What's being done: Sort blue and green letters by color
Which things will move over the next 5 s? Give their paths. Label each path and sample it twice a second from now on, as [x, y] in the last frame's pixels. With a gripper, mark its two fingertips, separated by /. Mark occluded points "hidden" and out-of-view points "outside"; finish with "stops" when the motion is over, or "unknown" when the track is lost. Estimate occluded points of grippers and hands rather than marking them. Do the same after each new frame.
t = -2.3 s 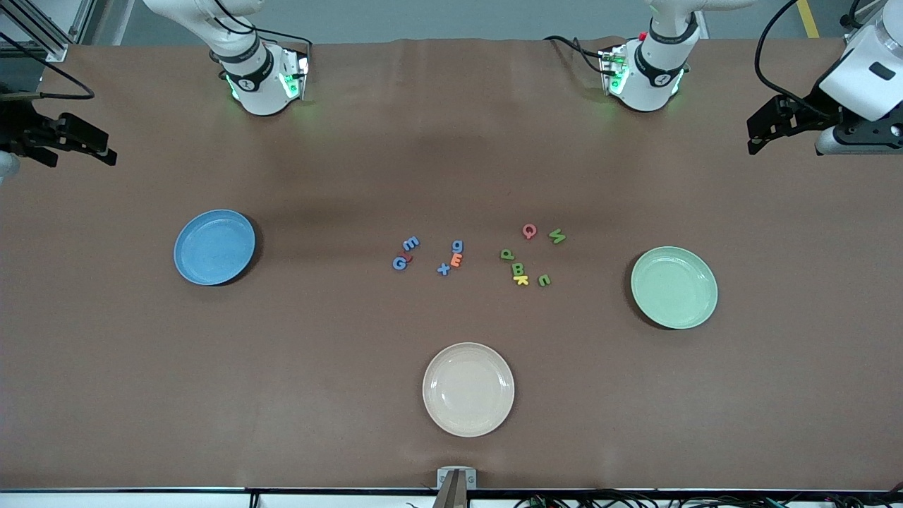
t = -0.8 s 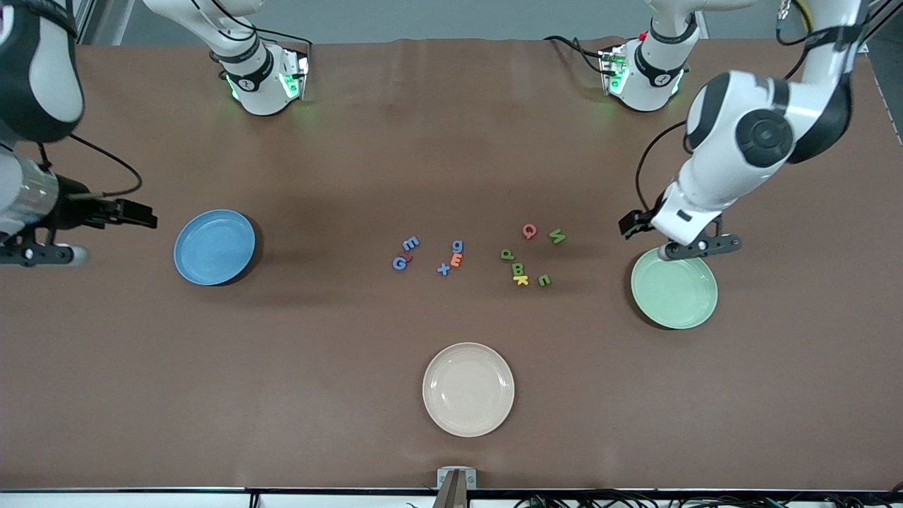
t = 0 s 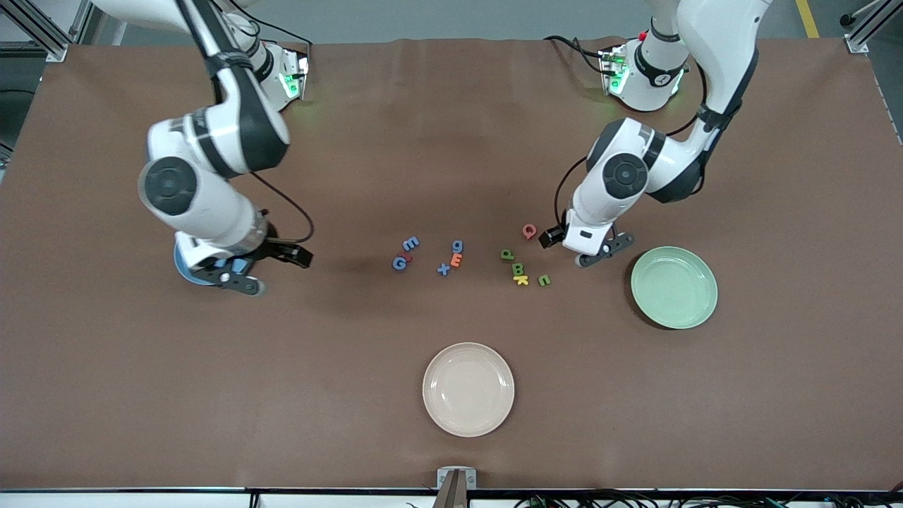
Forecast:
robot's left gripper: [550, 243]/[578, 228] [552, 243]/[573, 226] [553, 246]/[571, 230] [554, 246]/[563, 238] [581, 272]/[591, 265] [666, 292]/[678, 286] [687, 287]/[704, 280] [650, 290]/[684, 278] [577, 292]/[602, 281] [548, 288]/[565, 281] [538, 285]/[555, 278]
robot's right gripper: [263, 251]/[303, 263] [329, 252]/[363, 269] [348, 261]/[379, 279] [363, 265]/[393, 283] [373, 268]/[401, 285] [384, 262]/[411, 277] [388, 261]/[411, 274] [394, 264]/[409, 273] [395, 265]/[406, 271] [340, 261]/[353, 266] [267, 240]/[280, 241]

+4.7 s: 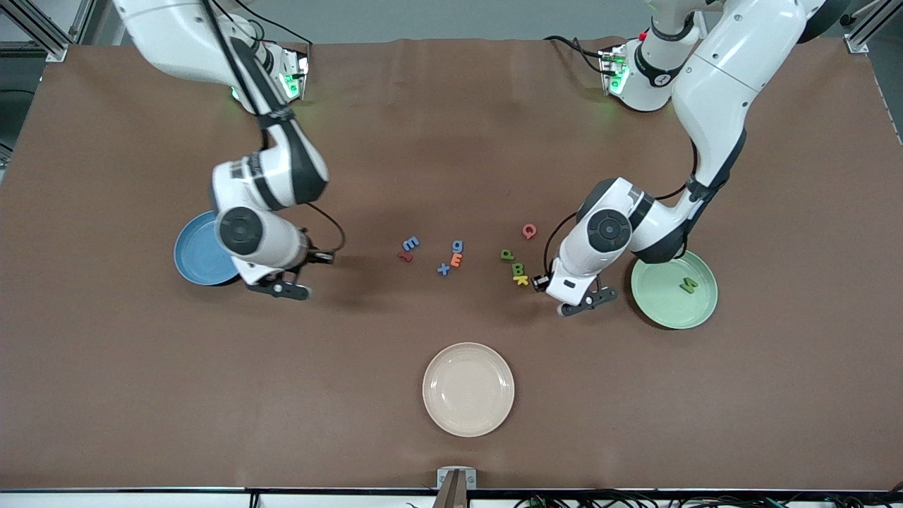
green letter u: [543, 281] hidden hidden hidden [666, 295] stops
robot's left gripper: [543, 287]/[560, 281] [538, 284]/[554, 278] [551, 289]/[560, 286] [634, 303]/[645, 300] [668, 297]/[684, 292] [623, 299]/[661, 290] [536, 276]/[568, 265] [510, 269]/[533, 261] [508, 269]/[526, 262] [509, 271]/[523, 264] [522, 279]/[532, 274]
robot's right gripper: [308, 256]/[322, 258] [253, 236]/[267, 237] [212, 235]/[230, 234] [210, 235]/[247, 233] [288, 225]/[324, 225] [353, 217]/[389, 223] [390, 232]/[424, 241] [397, 241]/[428, 250] [399, 242]/[427, 250] [405, 244]/[422, 249] [407, 245]/[419, 248]

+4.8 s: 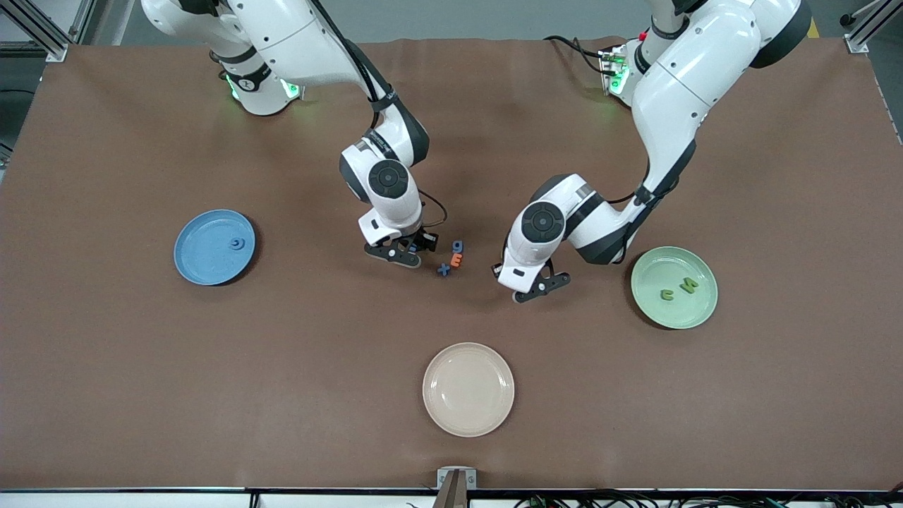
robot's left gripper: [512, 272]/[522, 268] [554, 294]/[564, 288] [631, 299]/[642, 295] [656, 287]/[667, 284] [648, 280]/[671, 273] [607, 285]/[641, 270] [550, 274]/[580, 251] [522, 271]/[544, 244] [511, 270]/[526, 242] [505, 267]/[517, 240] [506, 264]/[517, 239]
robot's right gripper: [407, 245]/[419, 248] [401, 242]/[413, 246] [342, 241]/[357, 243] [258, 245]/[273, 244] [221, 247]/[235, 244] [200, 244]/[213, 241] [197, 245]/[217, 240] [224, 245]/[245, 241] [310, 237]/[335, 239] [372, 231]/[407, 245] [407, 244]/[437, 262]

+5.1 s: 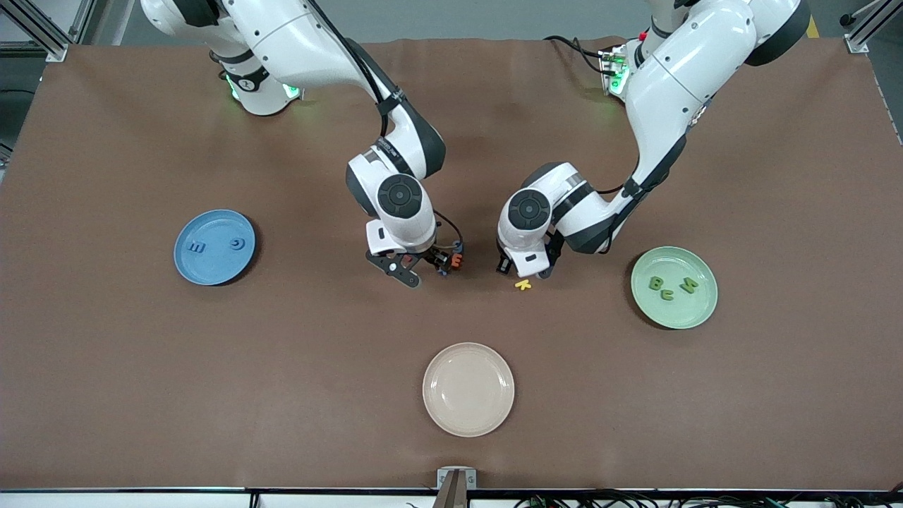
blue letter x: [443, 268] [443, 268] hidden hidden hidden hidden hidden hidden hidden [241, 258] [241, 258]
robot's left gripper: [506, 264]/[516, 240] [505, 262]/[512, 245] [521, 273]/[525, 264] [578, 290]/[584, 280] [654, 293]/[661, 285] [673, 284]/[681, 277] [675, 284]/[696, 270] [721, 304]/[765, 292] [759, 295]/[816, 283] [784, 258]/[844, 248] [797, 206]/[859, 199]
robot's right gripper: [411, 249]/[438, 265] [422, 259]/[441, 270] [431, 261]/[450, 271] [433, 262]/[449, 270] [436, 265]/[445, 269] [413, 266]/[422, 269] [303, 261]/[314, 263] [240, 247]/[250, 246] [201, 241]/[220, 239] [219, 241]/[257, 237] [341, 217]/[379, 223]

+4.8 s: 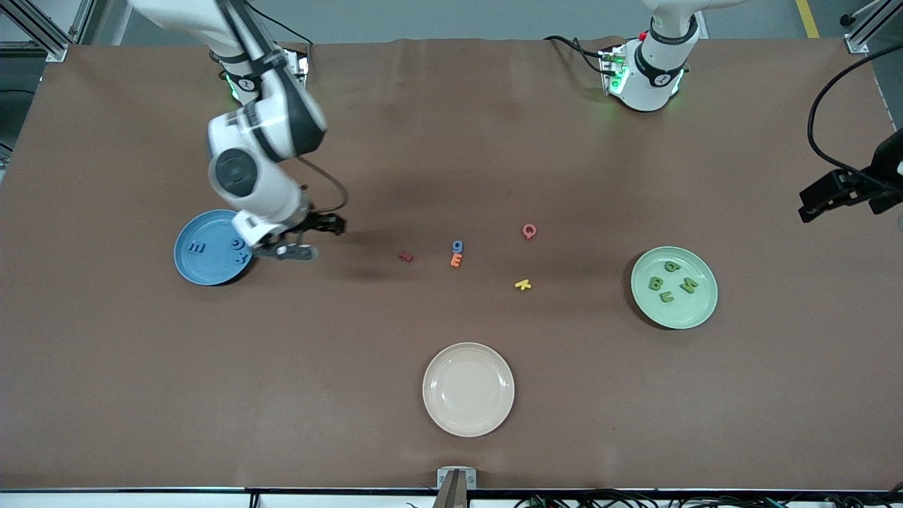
robot's left gripper: [802, 218]/[866, 210] [802, 197]/[862, 189] [784, 209]/[844, 204] [757, 214]/[817, 211] [738, 224]/[797, 223] [753, 223]/[813, 221] [764, 225]/[823, 221] [761, 224]/[820, 221] [748, 227]/[807, 225] [743, 226]/[802, 225] [735, 225]/[794, 224]
robot's right gripper: [299, 228]/[337, 231] [403, 222]/[429, 229] [426, 238]/[446, 245] [442, 238]/[462, 245] [446, 238]/[466, 245] [449, 243]/[469, 249] [450, 246]/[470, 253] [450, 250]/[468, 256] [453, 253]/[464, 256] [445, 257]/[446, 257] [442, 258]/[442, 258]

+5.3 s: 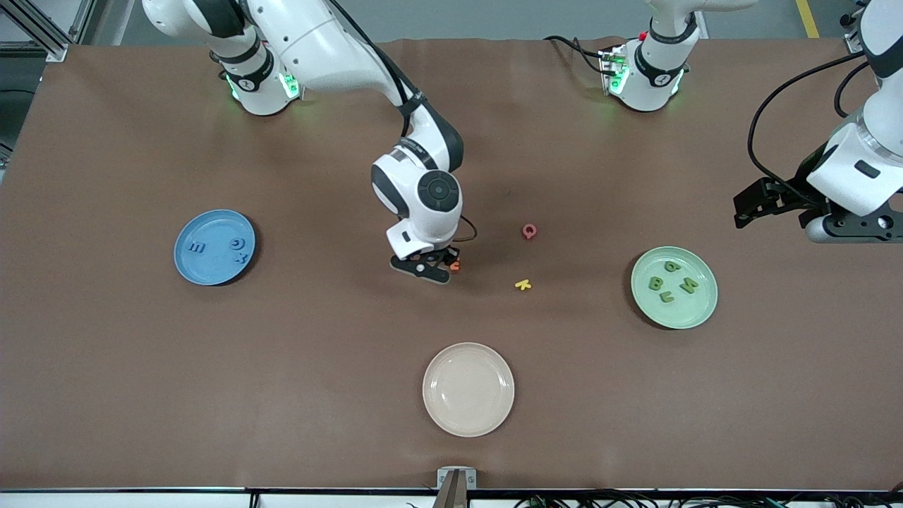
robot's left gripper: [738, 225]/[796, 224] [744, 225]/[803, 223] [745, 225]/[804, 223] [745, 225]/[804, 223] [749, 225]/[808, 223] [752, 225]/[811, 223] [752, 225]/[811, 223] [752, 225]/[811, 223] [755, 224]/[814, 222] stops
robot's right gripper: [429, 259]/[429, 259] [380, 254]/[380, 254] [314, 245]/[314, 245] [234, 239]/[234, 239] [204, 248]/[204, 248] [203, 253]/[204, 253] [206, 251]/[214, 249] [193, 253]/[224, 245] [186, 255]/[221, 245] [184, 252]/[222, 246] [109, 238]/[159, 234]

